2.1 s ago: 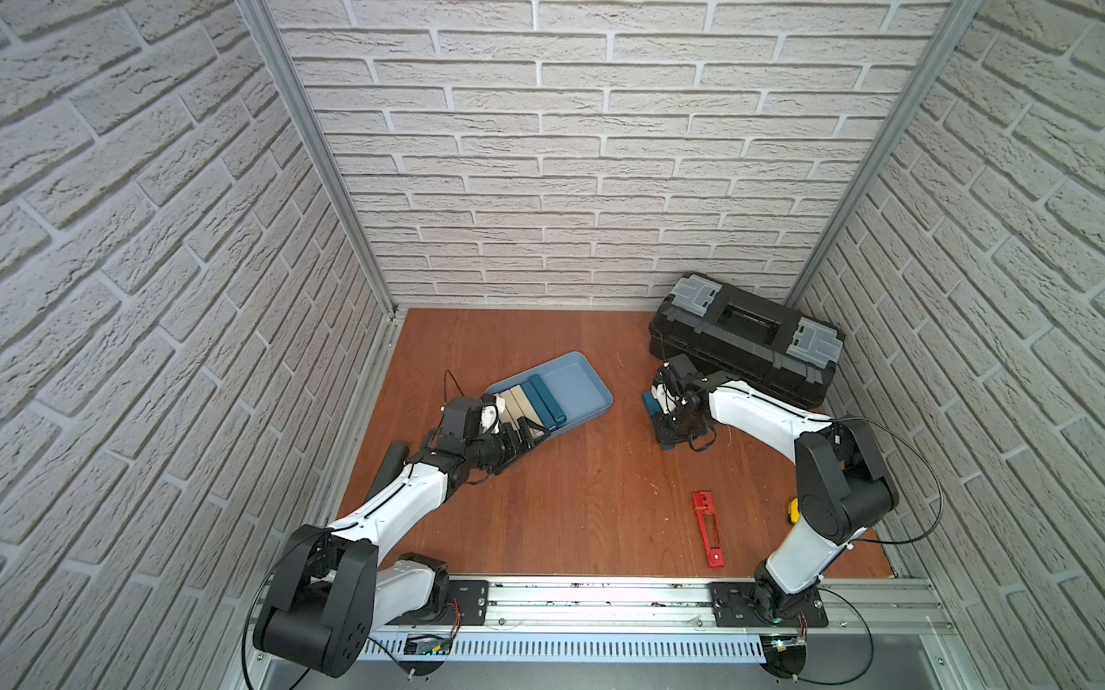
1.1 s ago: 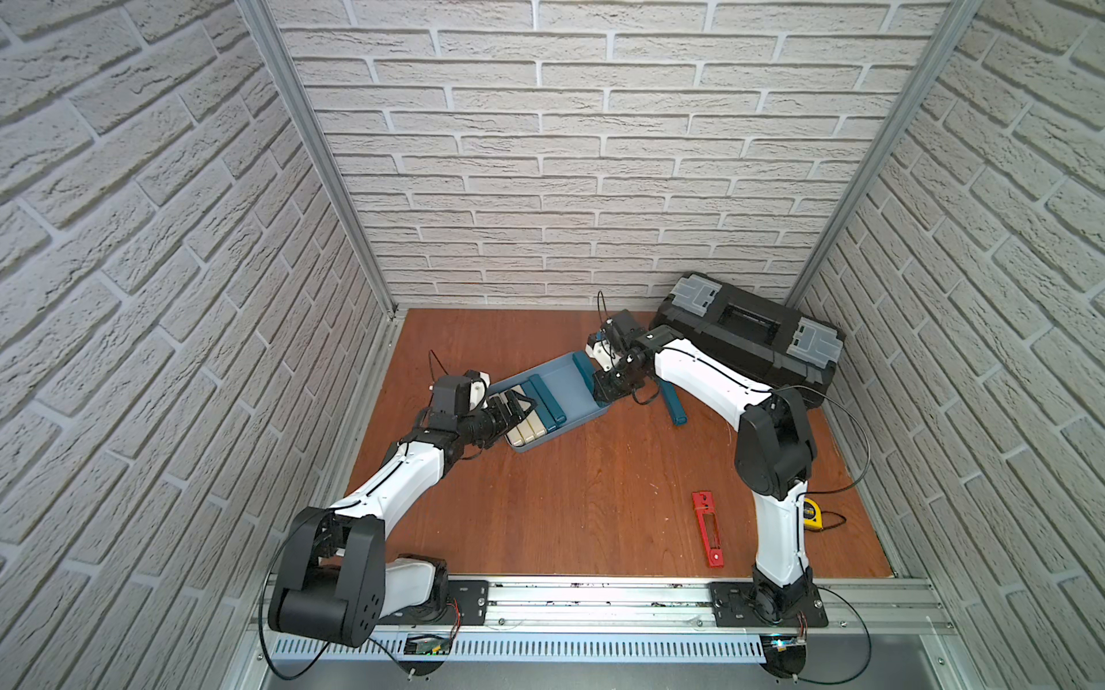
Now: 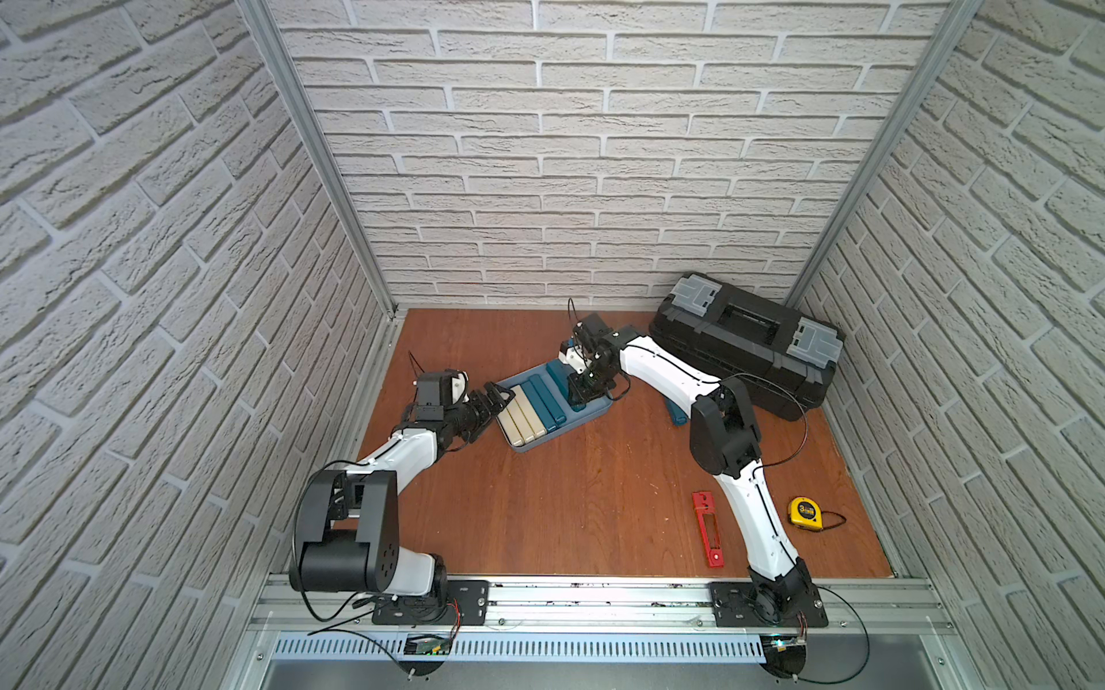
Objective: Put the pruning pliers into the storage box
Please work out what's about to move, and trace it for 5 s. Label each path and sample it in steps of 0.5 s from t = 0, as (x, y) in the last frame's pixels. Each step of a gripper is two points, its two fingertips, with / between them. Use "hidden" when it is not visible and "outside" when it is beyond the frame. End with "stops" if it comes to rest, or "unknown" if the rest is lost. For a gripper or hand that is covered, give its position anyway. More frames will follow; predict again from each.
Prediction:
robot's right gripper: (571, 403)/(578, 400) (568, 408)/(576, 405) (567, 413)/(574, 410) (566, 413)/(574, 409) (561, 414)/(573, 408) (555, 413)/(569, 407) (555, 414)/(569, 408) (556, 414)/(570, 407) (561, 400)/(576, 394) (635, 386)/(653, 380) (666, 411)/(686, 406)

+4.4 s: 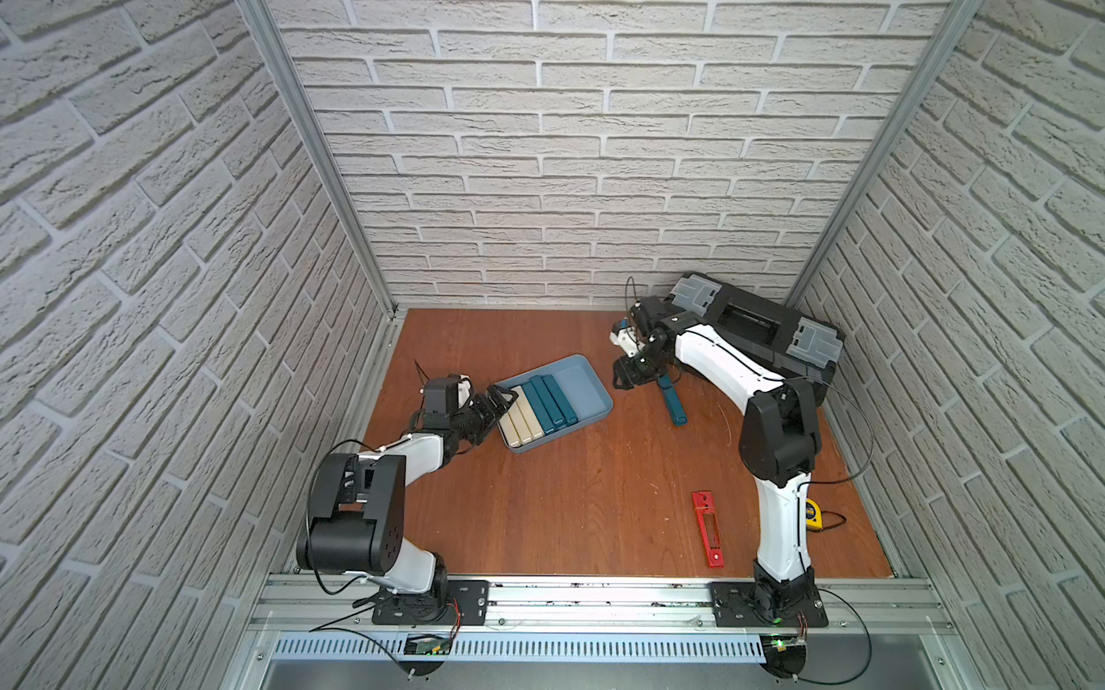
teal bar: (672, 400) (672, 400) (672, 400) (671, 400) (670, 399) (652, 384) (611, 367) (579, 374) (576, 382) (576, 389) (575, 393)
robot's right gripper: (616, 386)/(633, 380) (663, 406)/(683, 401) (671, 411)/(690, 406) (669, 411)/(685, 407) (671, 413)/(680, 411) (661, 401)/(669, 400) (609, 379)/(616, 376) (582, 391)/(590, 388) (581, 401)/(588, 398) (580, 404)/(588, 401) (580, 410)/(587, 407)

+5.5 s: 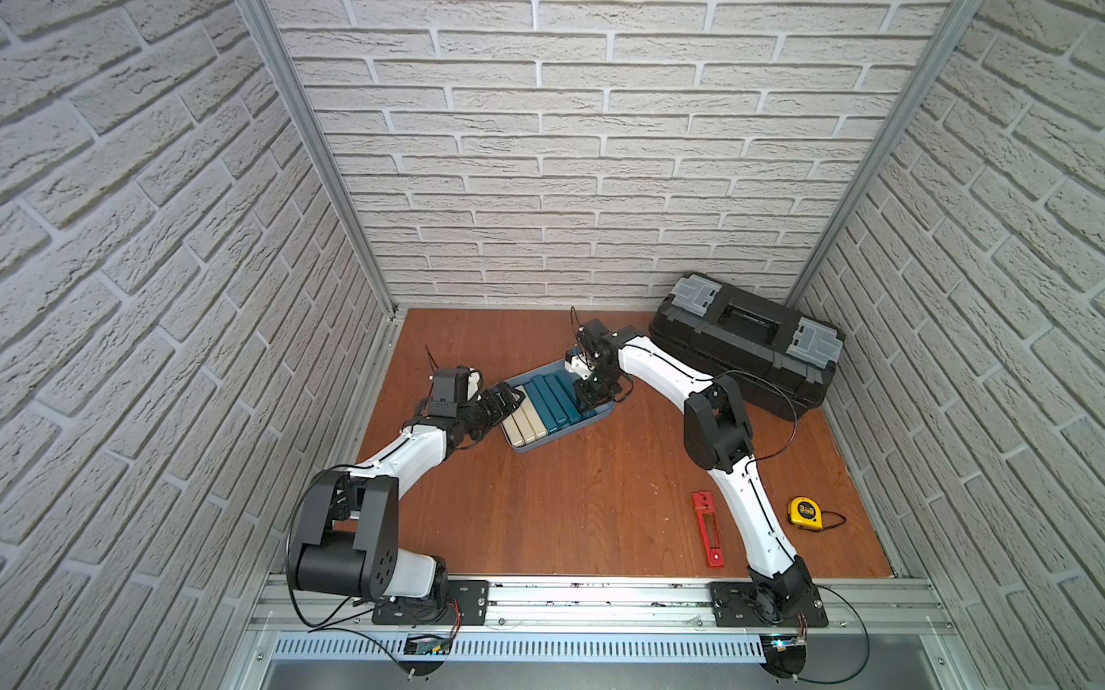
robot's right gripper: (580, 411)/(587, 408) (580, 411)/(587, 408) (579, 411)/(588, 407) (578, 411)/(592, 405) (578, 410)/(593, 403) (577, 406)/(592, 399) (592, 397)/(598, 394) (599, 390)/(601, 389) (595, 395)/(598, 394) (586, 398)/(589, 397) (586, 398)/(589, 397)

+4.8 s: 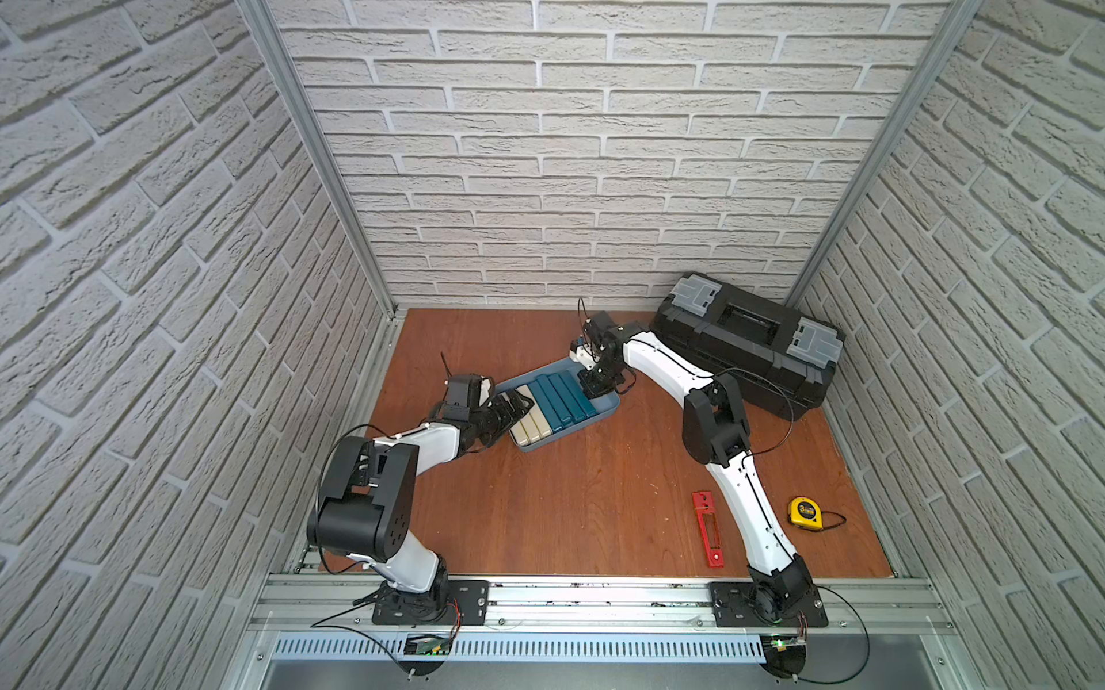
red pruning pliers: (708, 528) (708, 528) (708, 528) (708, 528) (708, 528) (708, 528) (708, 528) (706, 529) (701, 521) (683, 488) (651, 435)
robot's right gripper: (585, 398)/(588, 397) (591, 394)/(594, 393) (624, 401)/(633, 397) (675, 462)/(689, 460) (693, 507)/(707, 506) (697, 522)/(710, 522) (697, 529)/(708, 529) (697, 528)/(702, 528) (695, 526)/(696, 526) (676, 489)/(676, 489) (643, 436)/(643, 436)

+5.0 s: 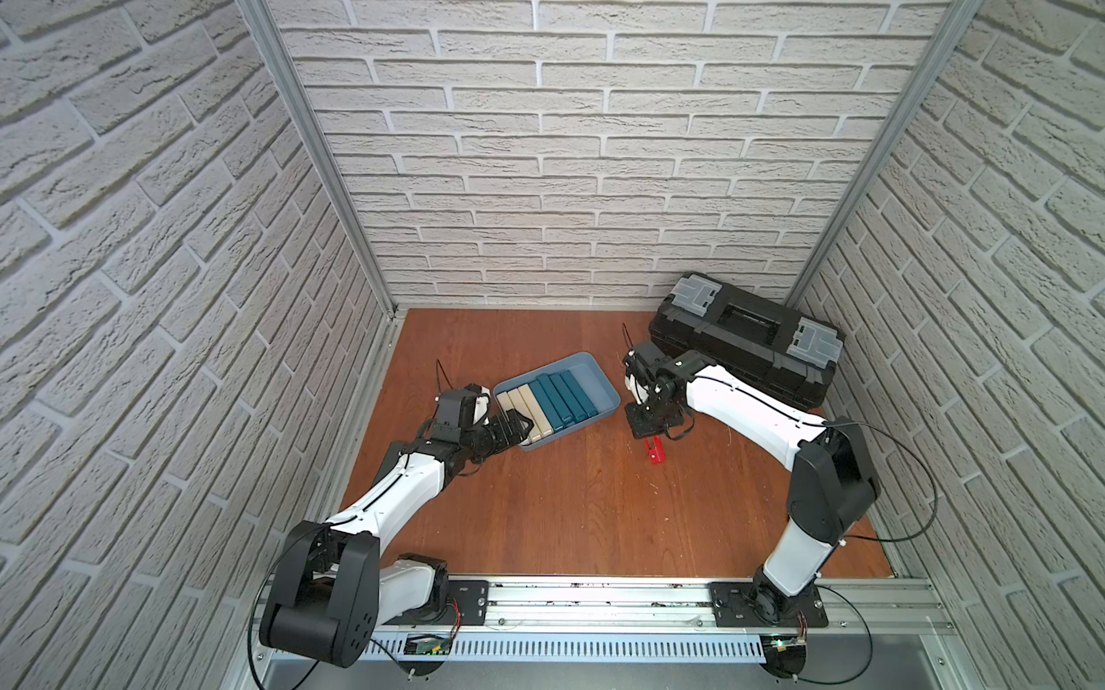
red pruning pliers: (649, 431) (627, 395) (605, 383) (597, 383) stops
robot's left gripper: (502, 441)/(533, 424) (499, 437)/(530, 420) (499, 428)/(530, 410) (499, 429)/(530, 411) (499, 430)/(529, 411) (500, 427)/(530, 408) (504, 421)/(533, 403) stops
robot's right gripper: (642, 432)/(642, 432) (621, 396)/(621, 396) (603, 380)/(603, 380) (593, 379)/(593, 379) (586, 380)/(586, 380) (586, 383)/(586, 383) (586, 386)/(586, 386) (585, 389)/(587, 388) (585, 389)/(591, 388) (585, 386)/(591, 385) (588, 372)/(595, 370)

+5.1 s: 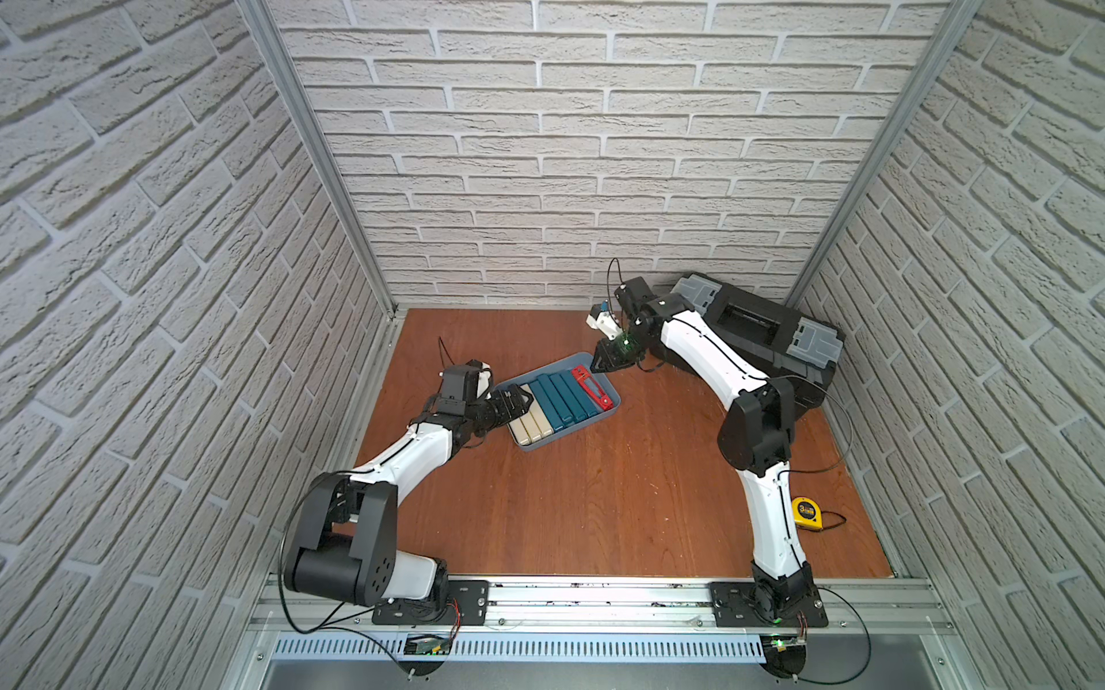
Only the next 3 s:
robot's left gripper: (501, 414)/(532, 398) (480, 413)/(514, 399) (445, 427)/(484, 410) (419, 422)/(461, 408) (417, 415)/(459, 409) (422, 407)/(463, 405) (422, 405)/(463, 402)
robot's right gripper: (592, 371)/(600, 369) (602, 391)/(633, 380) (654, 429)/(689, 421) (675, 410)/(713, 408) (678, 402)/(716, 396) (688, 413)/(727, 408) (693, 409)/(732, 405)

